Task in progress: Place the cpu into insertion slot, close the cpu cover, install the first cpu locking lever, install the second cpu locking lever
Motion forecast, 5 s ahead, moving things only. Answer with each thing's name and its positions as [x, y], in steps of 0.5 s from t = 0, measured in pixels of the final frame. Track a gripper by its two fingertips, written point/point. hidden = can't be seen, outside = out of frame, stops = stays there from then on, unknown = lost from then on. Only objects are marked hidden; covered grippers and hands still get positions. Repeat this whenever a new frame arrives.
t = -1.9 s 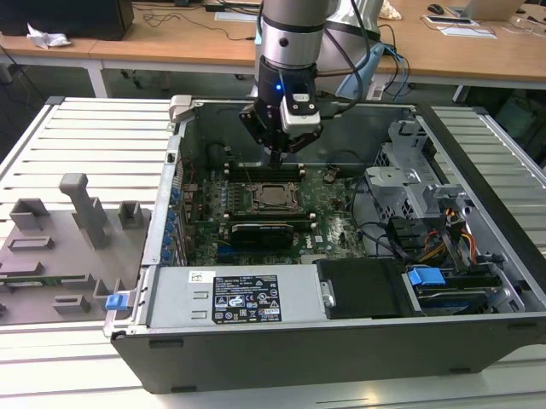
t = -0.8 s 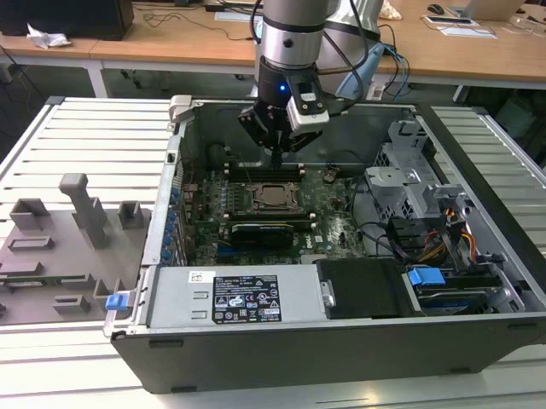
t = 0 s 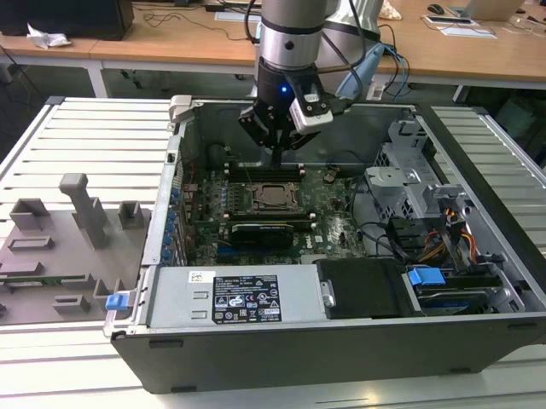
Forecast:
gripper: [276, 166]/[276, 166] [278, 166]/[278, 166] [275, 168]/[274, 168] [260, 168]/[260, 168] [248, 170]/[248, 170] [241, 171]/[241, 171] [236, 170]/[235, 170] [235, 166]/[234, 166] [235, 165]/[235, 165] [243, 164]/[243, 164] [254, 165]/[254, 165]

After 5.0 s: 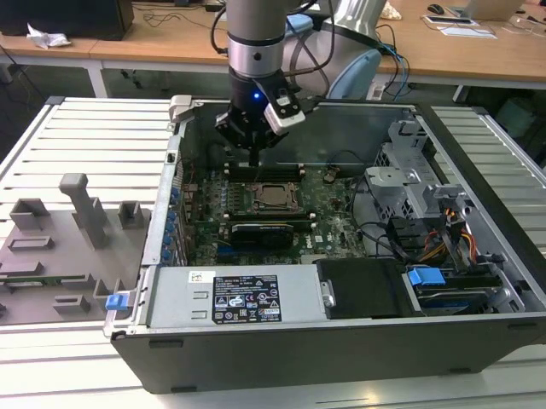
metal cpu locking lever: [258, 173] [261, 174] [265, 175] [268, 176] [270, 177] [270, 178] [270, 179] stops
gripper: [254, 165]/[254, 165] [265, 168]/[264, 168] [265, 169]/[264, 169] [269, 171]/[269, 171] [272, 171]/[271, 171] [275, 172]/[275, 172] [278, 173]/[277, 173] [280, 175]/[280, 175] stops

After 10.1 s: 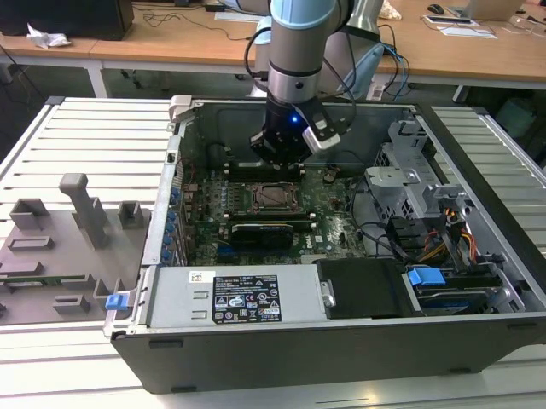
gripper: [282, 179]/[282, 179] [282, 180]/[282, 180] [283, 182]/[282, 182] [283, 182]/[283, 182] [283, 184]/[283, 184] [283, 186]/[283, 186] [285, 177]/[284, 177] [286, 185]/[286, 185] [286, 185]/[286, 185] [287, 193]/[286, 193] [287, 198]/[286, 198]

